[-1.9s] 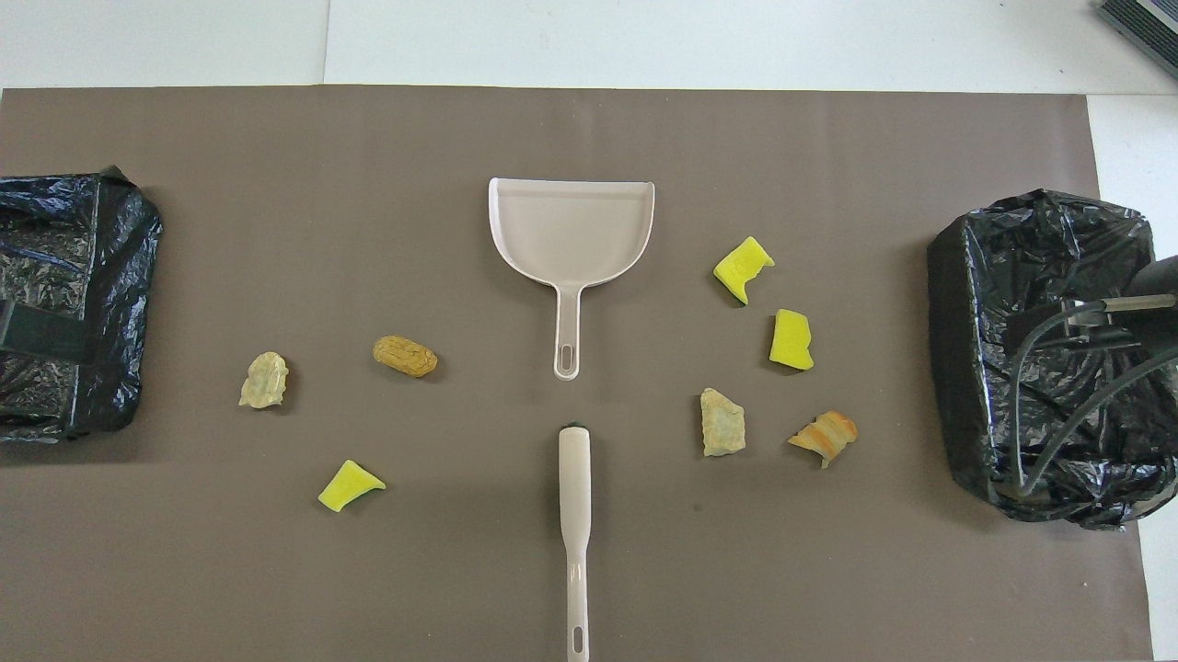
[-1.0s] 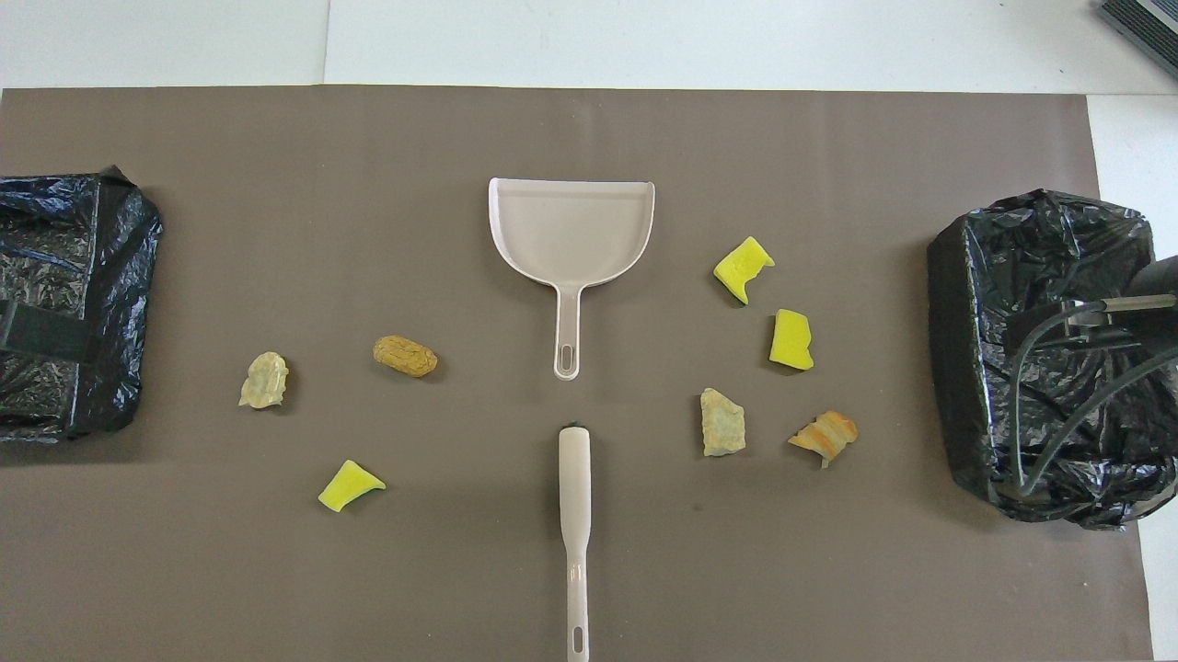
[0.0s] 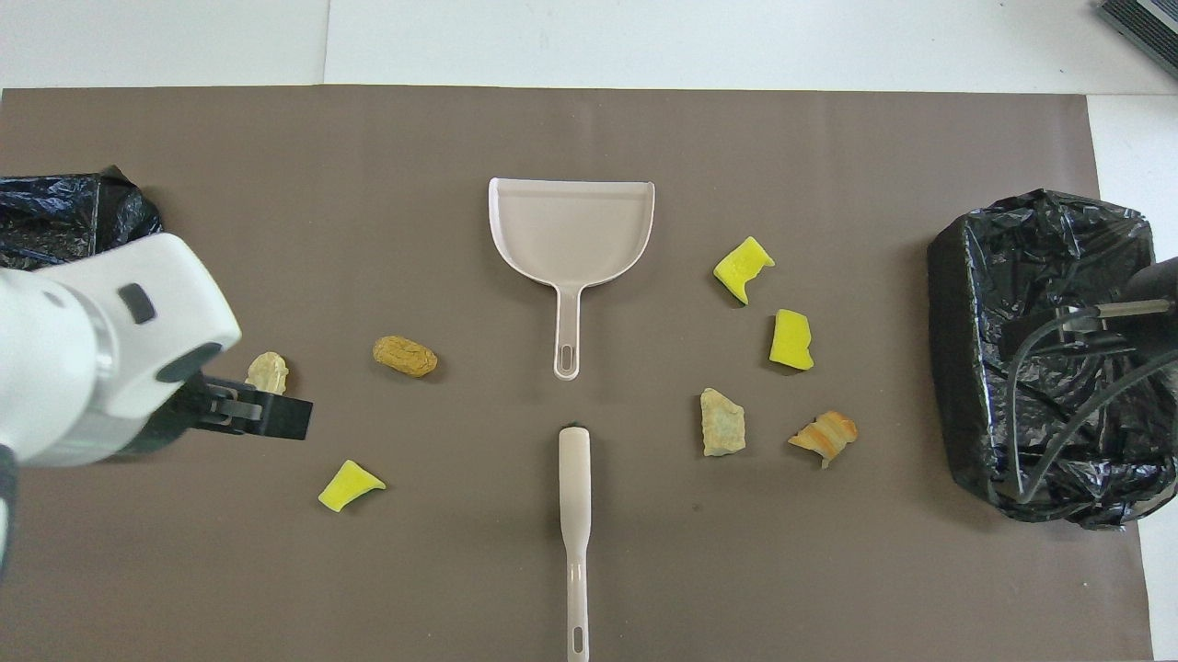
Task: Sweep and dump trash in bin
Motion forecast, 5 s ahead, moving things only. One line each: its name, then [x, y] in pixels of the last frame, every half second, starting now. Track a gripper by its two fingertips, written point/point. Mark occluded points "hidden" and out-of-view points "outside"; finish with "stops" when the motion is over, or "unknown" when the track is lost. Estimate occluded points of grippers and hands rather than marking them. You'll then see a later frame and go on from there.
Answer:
beige dustpan: [571, 248] [571, 248] [571, 248] [571, 248] [571, 248] [571, 248] [571, 248] [571, 248] [576, 250] [589, 265] [599, 334]
beige hand brush: [574, 541] [574, 541] [574, 541] [574, 540] [570, 533] [528, 510] [377, 465] [223, 406] [201, 406] [232, 424] [275, 438]
pale ridged chip: [265, 381] [265, 381] [265, 381] [265, 381] [265, 381] [265, 381] [265, 381] [265, 381] [265, 381] [276, 379] [316, 373]
robot's left gripper: [287, 414]/[180, 394] [485, 512]/[397, 496] [574, 559]/[496, 546] [609, 583]/[540, 572] [589, 594]/[551, 588] [546, 567]/[526, 566] [389, 519]/[366, 519] [229, 456]/[207, 457] [206, 451]/[185, 452] [258, 463]/[238, 468] [323, 471]/[301, 476]
robot's right gripper: [1109, 343]/[1008, 347] [1094, 336]/[995, 344] [949, 297]/[862, 300] [815, 294]/[737, 289] [683, 295]/[611, 282] [602, 311]/[535, 300] [599, 325]/[532, 315] [594, 329]/[543, 323] [588, 325]/[565, 323] [663, 326]/[640, 336] [713, 350]/[705, 374]

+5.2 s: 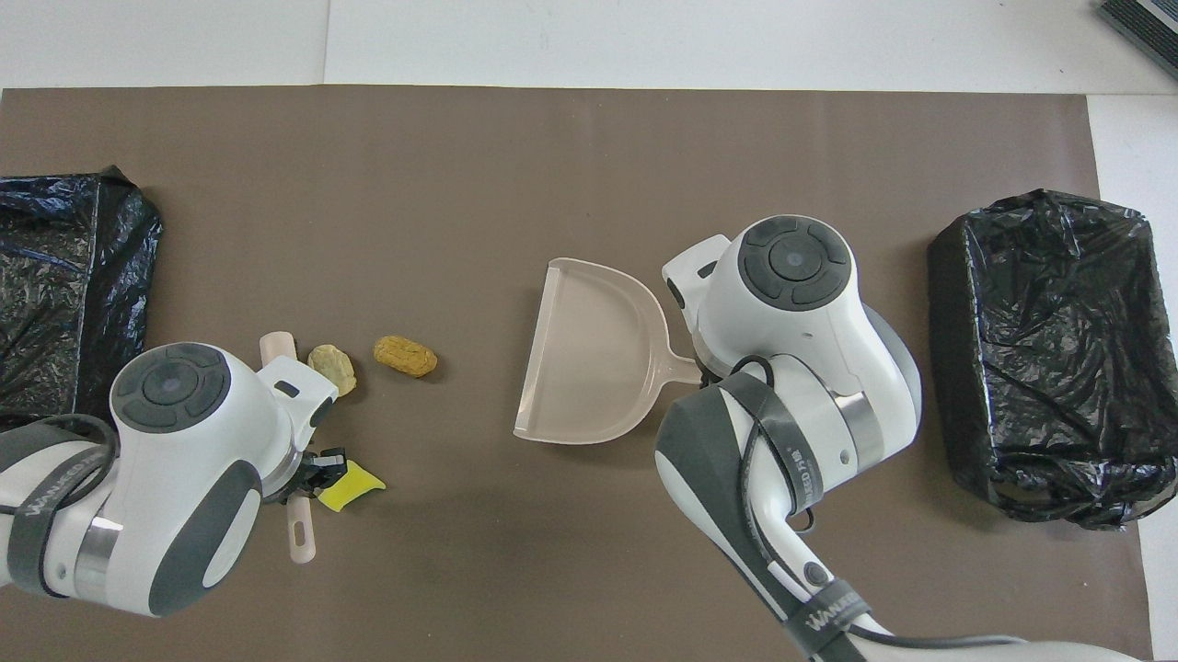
beige dustpan: [602, 357] [580, 386] [561, 390] stops
beige hand brush: [289, 443] [286, 524] [338, 532] [388, 452] [448, 449] [501, 444] [415, 412] [296, 341] [352, 355] [441, 385] [513, 440]
pale ridged chip: [329, 371] [328, 373] [328, 373] [346, 340] [354, 339] [361, 338] [361, 338] [361, 338] [409, 345] [485, 358] [554, 389]
brown nugget: [405, 355] [405, 355] [405, 355] [406, 354] [459, 336] [510, 318] [510, 318] [510, 318] [510, 317] [515, 318] [576, 353]
yellow sponge wedge: [350, 485] [350, 485] [360, 483] [427, 425] [481, 429] [532, 432] [532, 432] [532, 432] [532, 431] [532, 430] hidden
robot's left gripper: [312, 486]/[291, 492] [310, 558]/[289, 570] [374, 561]/[357, 576] [435, 479]/[418, 492] [483, 482]/[464, 487] [519, 492]/[498, 493] [425, 462]/[403, 462] [295, 392]/[275, 390] [338, 388]/[320, 385] [441, 431]/[423, 426] [519, 488]/[500, 483]
robot's right gripper: [714, 361]/[709, 386] [687, 395]/[681, 419] [661, 404]/[655, 426] stops

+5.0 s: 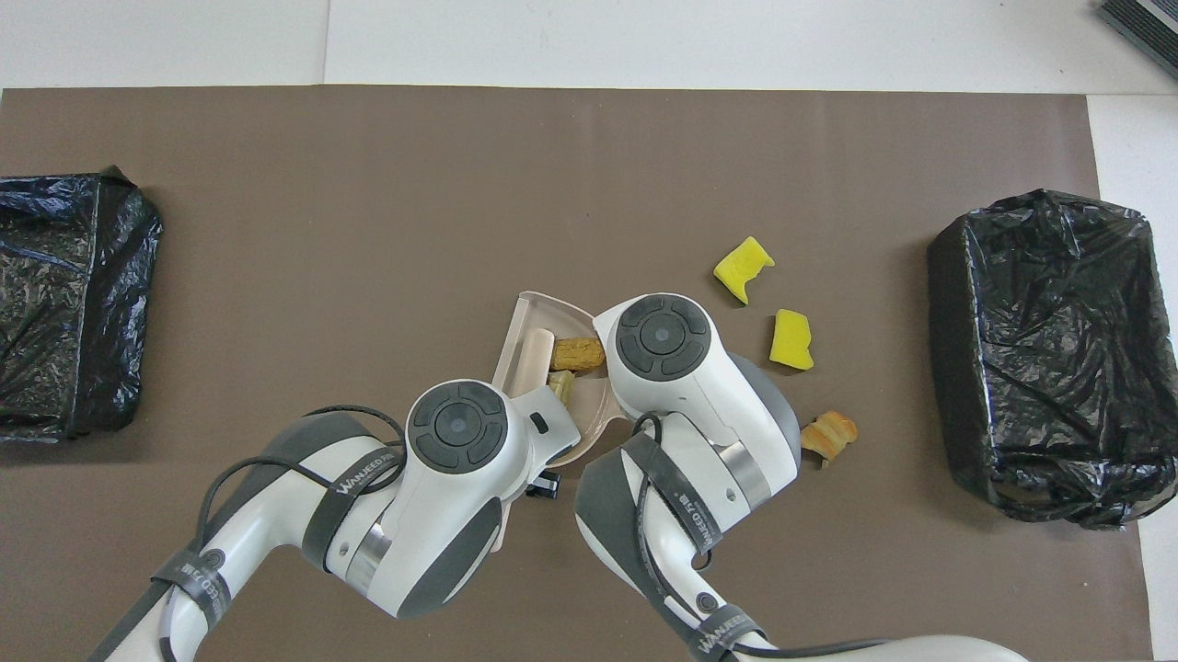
beige dustpan: [561, 388] [562, 388] [583, 356] [691, 306] [875, 271] [1077, 317] [1164, 337] [1120, 340] [1127, 329] [1140, 317] [1124, 309]
beige hand brush: [517, 438] [475, 462] [453, 498] [496, 582] [545, 616] [555, 613] stops
pale ridged chip: [556, 390] [534, 382] [559, 358] [665, 307] [845, 272] [1048, 322] [1121, 344] [1000, 346] [988, 346] stops
brown nugget: [576, 353] [574, 351] [602, 325] [712, 274] [896, 237] [1096, 281] [1166, 295] [1017, 303] [1005, 301] stops
yellow sponge wedge: hidden [534, 436] [552, 409] [653, 363] [832, 332] [1038, 381] [1127, 400] [1078, 396] [1051, 385] [1027, 374] hidden
robot's left gripper: [519, 485]/[500, 481] [480, 513]/[459, 510] [464, 548]/[441, 548] [514, 643]/[492, 644] outside outside outside [579, 573]/[502, 572] [437, 454]/[345, 453] [250, 379]/[142, 375] [163, 341]/[52, 330]
robot's right gripper: [660, 404]/[653, 426] [660, 403]/[652, 426] [686, 381]/[678, 404] [802, 331]/[792, 355] [1023, 301]/[1015, 327] outside outside outside outside outside outside

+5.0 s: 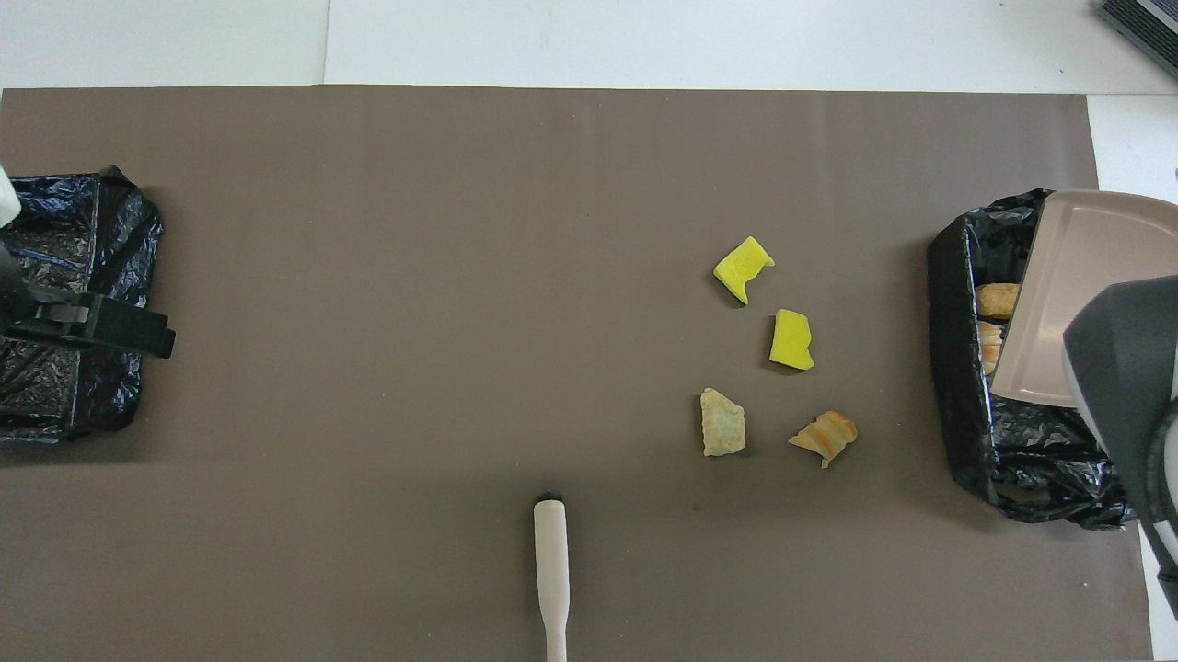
beige dustpan: [1123, 309] [952, 252] [728, 238] [588, 256] [543, 256] [543, 256] [543, 256] [543, 256] [542, 256] [533, 256] [513, 249]
robot's left gripper: [162, 342]/[51, 331] [148, 344]/[34, 332] [142, 344]/[27, 332] [141, 344]/[26, 332] [147, 343]/[32, 331] [214, 312]/[105, 298] [384, 274]/[296, 270] [536, 311]/[462, 312] [562, 326]/[494, 328] [548, 327]/[517, 329] [526, 321]/[501, 320]
robot's right gripper: outside [1056, 335]/[1026, 352] [763, 339]/[734, 342] [595, 343]/[570, 341] [549, 338]/[526, 337] [576, 351]/[511, 352] [596, 472]/[520, 481] [595, 631]/[520, 645] outside outside outside

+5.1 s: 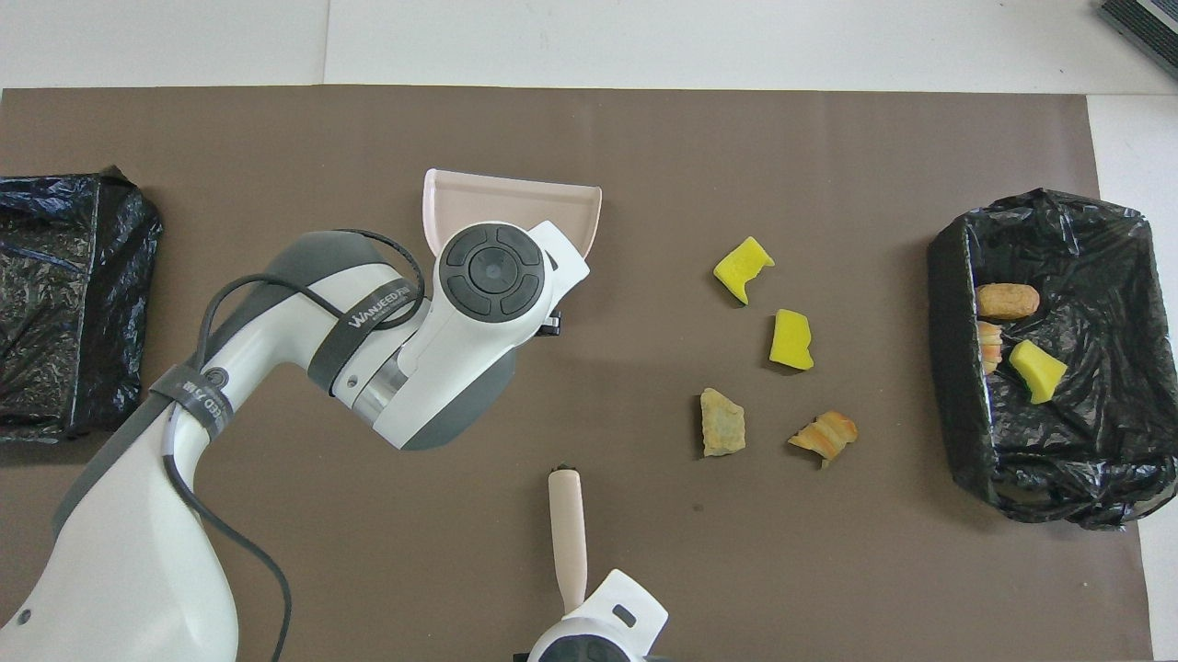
beige dustpan: [508, 246] [481, 287] [537, 363] [588, 409] [598, 424] [599, 432] [593, 435] [591, 434] [582, 438] [581, 444] [582, 450]
beige hand brush: [574, 590] [721, 546] [884, 467] [901, 458] [836, 453] [743, 448] [666, 433] [717, 405] [796, 467] [741, 490] [653, 496]
rectangular yellow sponge piece: [791, 340] [791, 340] [791, 340] [791, 340] [769, 333] [732, 325] [698, 324] stops
pale ridged chip: [722, 423] [722, 423] [722, 423] [722, 423] [718, 423] [684, 422] [611, 420] [586, 421] [574, 427] [567, 432] [562, 437]
orange striped chip: [825, 436] [825, 436] [825, 436] [825, 436] [785, 444] [733, 454] [704, 457] [710, 458] [710, 458] [662, 448] [600, 435]
robot's left gripper: [511, 324]/[486, 322] [447, 367]/[425, 351] [462, 402]/[452, 378] [517, 445]/[511, 420] [527, 459]/[522, 435] [522, 468]/[516, 443] [521, 469]/[515, 445] [518, 468]/[512, 443] [509, 479]/[501, 455] [506, 505]/[498, 480] [507, 496]/[499, 472]
robot's right gripper: [592, 655]/[571, 657] [754, 611]/[730, 614] [921, 536]/[896, 538] [932, 521]/[909, 523] [877, 505]/[856, 507] [757, 504]/[738, 507] [663, 498]/[643, 500] [745, 466]/[724, 471] [853, 526]/[833, 533] [747, 569]/[728, 574] [671, 560]/[652, 564]

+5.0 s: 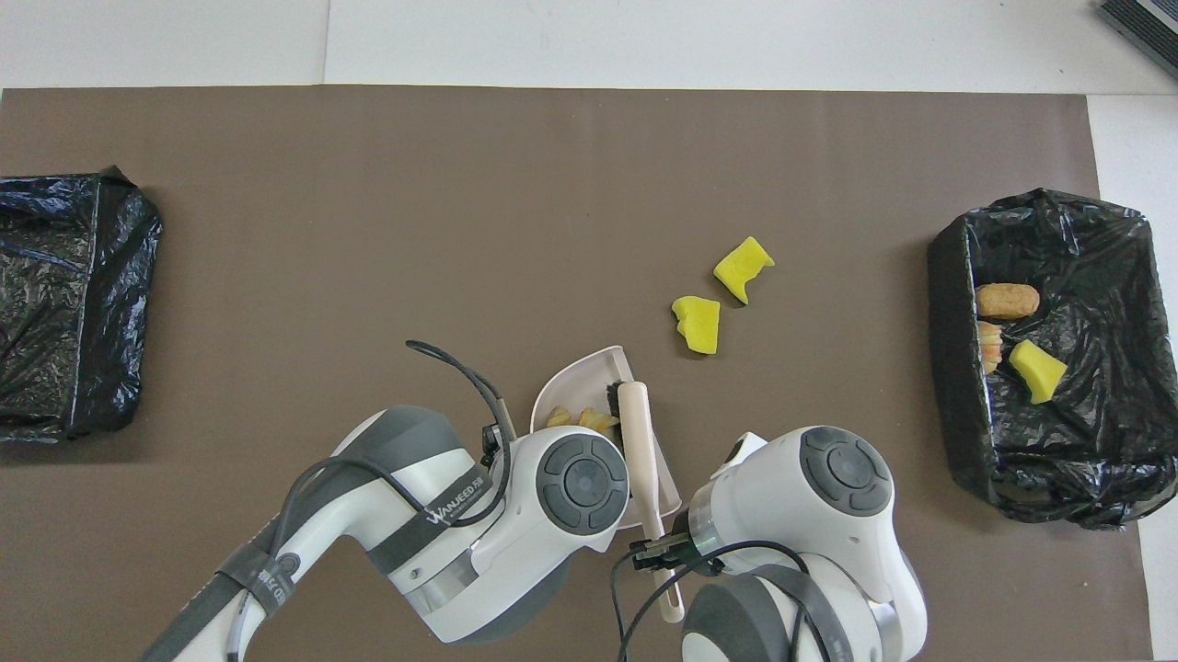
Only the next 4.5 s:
beige dustpan: [582, 451] [574, 412] [572, 392] [574, 383] [576, 386] [576, 388] [571, 380] [571, 373] [573, 378] [569, 387]
beige hand brush: [648, 496] [714, 457] [850, 379] [852, 277] [777, 306] [687, 384] [649, 403] [677, 393] [711, 391] [733, 385]
notched yellow sponge piece: [742, 267] [742, 267] [742, 267] [741, 267] [713, 286] [640, 363] [604, 376] [621, 369] [637, 379] [633, 391]
rectangular yellow sponge piece: [698, 324] [698, 324] [698, 324] [697, 324] [688, 332] [634, 409] [608, 421] [608, 416] [615, 425] [606, 435]
pale ridged chip: [561, 438] [556, 403] [558, 383] hidden hidden hidden hidden [560, 354] [561, 359] [556, 366]
orange striped chip: [596, 434] [606, 409] [620, 393] [618, 384] [618, 389] [606, 403] hidden [570, 401] [570, 407] [564, 413]
robot's left gripper: [507, 494]/[499, 470] [497, 456]/[487, 434] [499, 440]/[487, 418] [503, 434]/[491, 413] [505, 441]/[493, 420] [503, 444]/[491, 423] [502, 430]/[492, 408] [482, 404]/[477, 381] [485, 401]/[483, 378] [476, 400]/[476, 376]
robot's right gripper: [670, 559]/[651, 563] [738, 537]/[719, 542] [908, 430]/[888, 442] [887, 311]/[870, 323] [804, 347]/[788, 356] [718, 435]/[701, 443] [669, 468]/[651, 474] [711, 447]/[693, 454] [758, 451]/[739, 460] [786, 449]/[766, 458]

